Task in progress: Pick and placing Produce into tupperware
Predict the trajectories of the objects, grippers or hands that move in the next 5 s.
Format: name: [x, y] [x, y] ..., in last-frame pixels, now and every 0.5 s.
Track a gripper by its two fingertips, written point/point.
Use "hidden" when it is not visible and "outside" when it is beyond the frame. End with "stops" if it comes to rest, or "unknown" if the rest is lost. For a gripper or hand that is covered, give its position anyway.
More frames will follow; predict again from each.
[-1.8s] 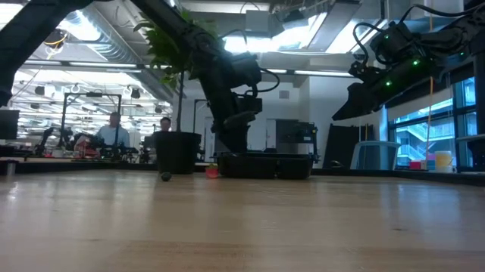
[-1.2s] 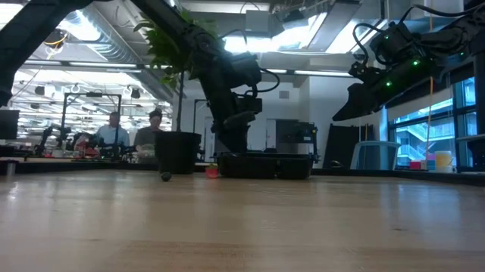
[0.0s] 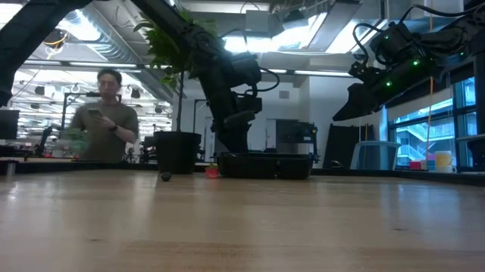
red strawberry: [212, 172] [212, 172] [212, 172] [212, 172] [212, 172] [212, 172] [212, 172] [212, 172] [212, 172] [214, 161] [222, 136]
robot's left gripper: [240, 158]/[245, 160] [248, 122]/[252, 122] [226, 123]/[233, 120] [201, 130]/[218, 132] [203, 149]/[221, 149] [203, 158]/[222, 159] [201, 175]/[219, 177] [203, 176]/[219, 178] [206, 176]/[216, 178] [207, 175]/[216, 176] [223, 143]/[229, 138]

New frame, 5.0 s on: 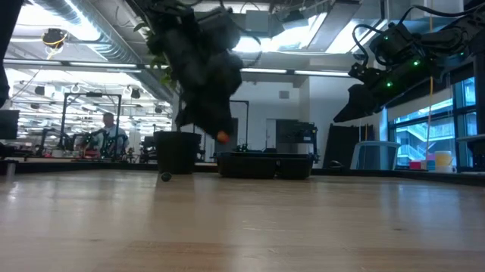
red strawberry: [222, 136] [229, 137] [236, 138] [237, 146] [236, 152] [236, 153] hidden hidden hidden hidden hidden
robot's left gripper: [223, 143]/[229, 138] [240, 119]/[245, 116] [240, 135]/[245, 134] [237, 150]/[242, 150] [238, 151]/[243, 151] [238, 151]/[244, 151] [238, 151]/[244, 151] [243, 107]/[246, 106] [196, 114]/[197, 110] [179, 141]/[180, 140] [169, 173]/[170, 175]

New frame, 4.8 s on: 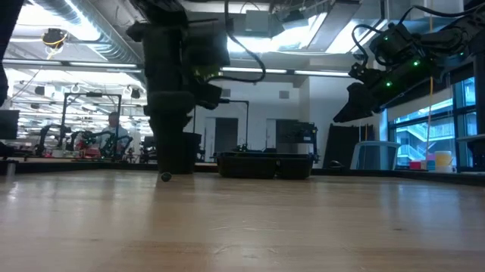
robot's left gripper: [173, 163]/[174, 165] [163, 178]/[164, 181] [164, 179]/[165, 181] [165, 179]/[165, 180] [168, 177]/[168, 177] [243, 136]/[242, 134] [262, 123]/[264, 124] [256, 155]/[258, 156] [258, 154]/[260, 155] [257, 154]/[260, 155] [242, 140]/[247, 142]

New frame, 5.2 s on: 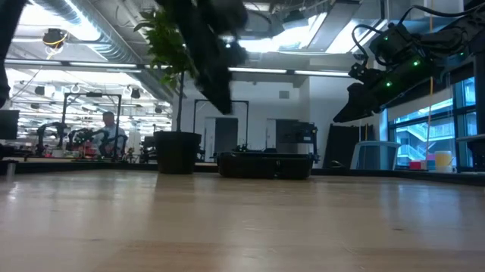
dark cherry with stem: hidden hidden hidden hidden hidden hidden hidden hidden hidden [139, 124] [248, 97]
robot's left gripper: [228, 115]/[232, 116] [171, 72]/[172, 64] [75, 105]/[81, 99] outside outside outside outside outside outside [159, 102]/[159, 101] [250, 70]/[250, 70]

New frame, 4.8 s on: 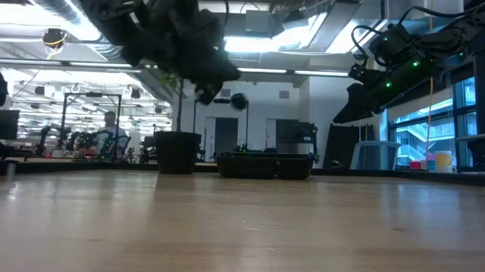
dark cherry with stem: [239, 101] [266, 88] [283, 103] [288, 100] [292, 93] [295, 87] [296, 87] [296, 85] [298, 79] stops
robot's left gripper: [236, 76]/[236, 76] [263, 65]/[263, 65] [285, 86]/[285, 86] [286, 83]/[286, 83] [288, 79]/[288, 79] [292, 64]/[292, 64] [292, 62]/[292, 62] [292, 64]/[292, 64] [295, 52]/[295, 52] stops
robot's right gripper: [334, 121]/[339, 121] [329, 112]/[335, 114] [320, 101]/[323, 105] [317, 77]/[312, 85] [320, 61]/[311, 69] [313, 56]/[307, 62] [300, 74]/[295, 77] [295, 72]/[290, 74] stops

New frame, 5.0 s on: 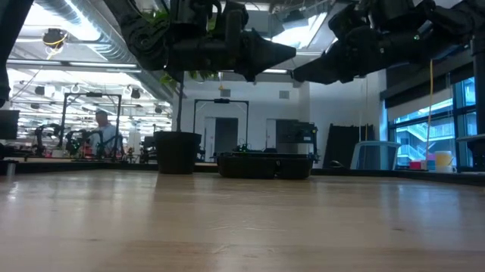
dark cherry with stem: [299, 76] [299, 79] [295, 104] [292, 129] [290, 144] hidden hidden hidden hidden hidden hidden
robot's left gripper: [295, 52]/[295, 52] [295, 54]/[295, 50] [290, 75]/[291, 66] [256, 140]/[257, 134] [215, 173]/[216, 171] [216, 173]/[216, 170] [224, 148]/[222, 143] [192, 75]/[189, 69] [159, 75]/[154, 68] [148, 81]/[143, 74] [142, 79]/[137, 71]
robot's right gripper: [294, 73]/[291, 75] [293, 77]/[292, 79] [301, 108]/[304, 110] [294, 126]/[297, 127] [286, 154]/[290, 154] [287, 159]/[291, 159] [287, 159]/[291, 159] [287, 159]/[292, 159] [284, 157]/[289, 157] [279, 149]/[284, 149] [305, 97]/[309, 100]

